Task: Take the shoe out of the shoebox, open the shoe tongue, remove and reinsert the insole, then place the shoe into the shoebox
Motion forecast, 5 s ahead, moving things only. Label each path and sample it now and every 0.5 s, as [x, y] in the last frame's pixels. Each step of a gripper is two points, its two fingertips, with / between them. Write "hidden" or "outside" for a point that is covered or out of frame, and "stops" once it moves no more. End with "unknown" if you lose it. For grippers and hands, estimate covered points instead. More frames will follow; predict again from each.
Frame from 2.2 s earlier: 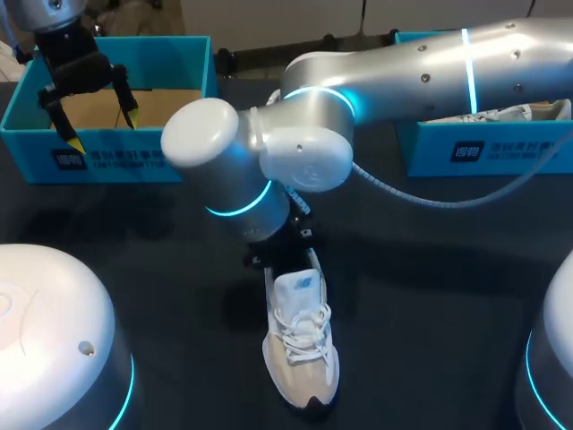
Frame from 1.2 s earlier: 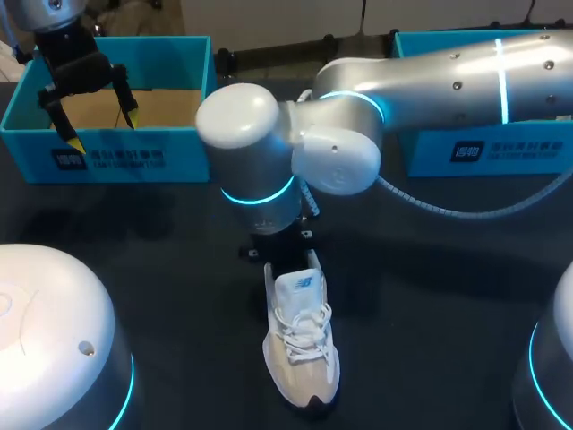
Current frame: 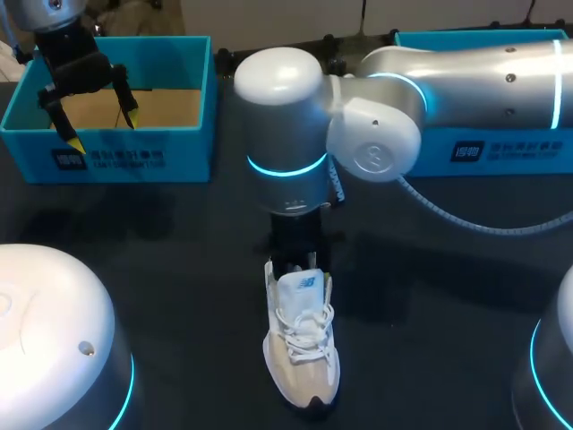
robot's right gripper: [290, 286]/[316, 282] [274, 291]/[324, 283] [268, 296]/[319, 289] [270, 304]/[322, 297] [273, 317]/[329, 310] [292, 329]/[338, 325] [296, 313]/[313, 311] [284, 308]/[299, 306] [286, 298]/[300, 296] [284, 287]/[299, 284] [277, 269]/[295, 260]

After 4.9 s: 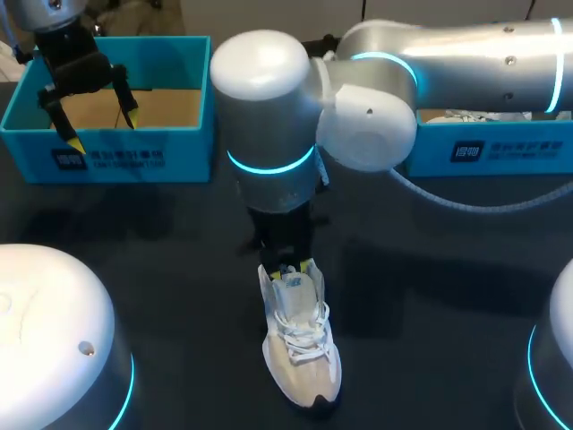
white and beige sneaker: [300, 321] [300, 321] [300, 321] [300, 321] [300, 321] [300, 321] [301, 320] [305, 313] [320, 275] [347, 226] [377, 189]
robot's right gripper: [280, 277]/[297, 270] [276, 251]/[304, 222] [283, 259]/[294, 217] [286, 250]/[273, 208] [289, 252]/[276, 213] [287, 266]/[275, 228] [284, 263]/[278, 240] [284, 251]/[283, 244] [302, 213]/[300, 206] [327, 160]/[325, 153] [350, 135]/[348, 128]

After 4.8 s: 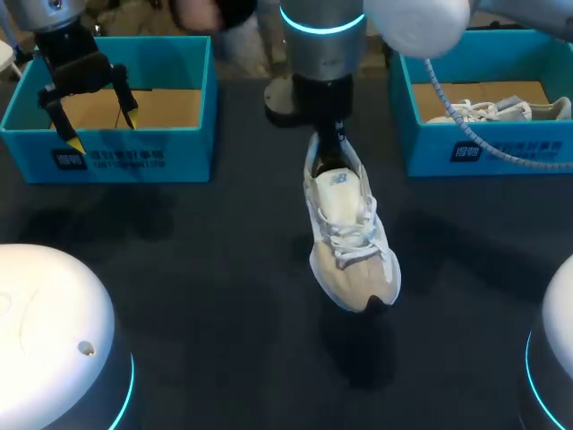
white and beige sneaker: [351, 224] [415, 137] [465, 79] [493, 58] [516, 39] [513, 30] [499, 20] [501, 7] [495, 3] [496, 11] [493, 33]
robot's right gripper: [328, 159]/[326, 152] [383, 80]/[380, 73] [425, 22]/[422, 16] outside outside outside outside outside outside [568, 16]/outside [559, 43]/[567, 43]

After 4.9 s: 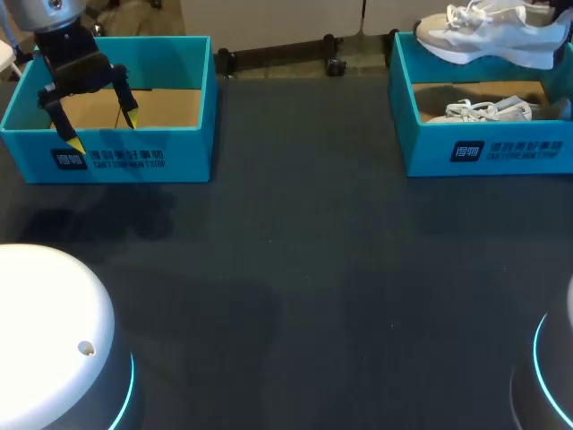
white and beige sneaker: [493, 31] [492, 40] [494, 52] [494, 56] [492, 60] [488, 67] [485, 75] [483, 79] [481, 81] [479, 83] [477, 84]
robot's right gripper: [561, 40]/[569, 40] [558, 51]/[565, 51] [558, 66]/[566, 66] [559, 61]/[566, 61] [555, 63]/[562, 63] [551, 71]/[558, 70] [544, 80]/[551, 79] [543, 87]/[550, 86] [538, 91]/[545, 90] [536, 94]/[542, 94] [531, 94]/[544, 94]

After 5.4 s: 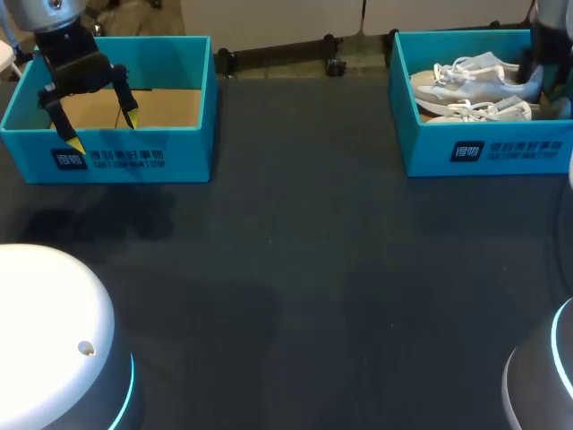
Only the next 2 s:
robot's left gripper: [130, 128]/[86, 151] [130, 128]/[86, 151] [129, 127]/[85, 150] [90, 99]/[57, 127] [68, 98]/[59, 133]
robot's right gripper: [524, 92]/[549, 92] [521, 68]/[561, 68] [522, 49]/[565, 51] [523, 56]/[570, 61] [523, 75]/[571, 80]

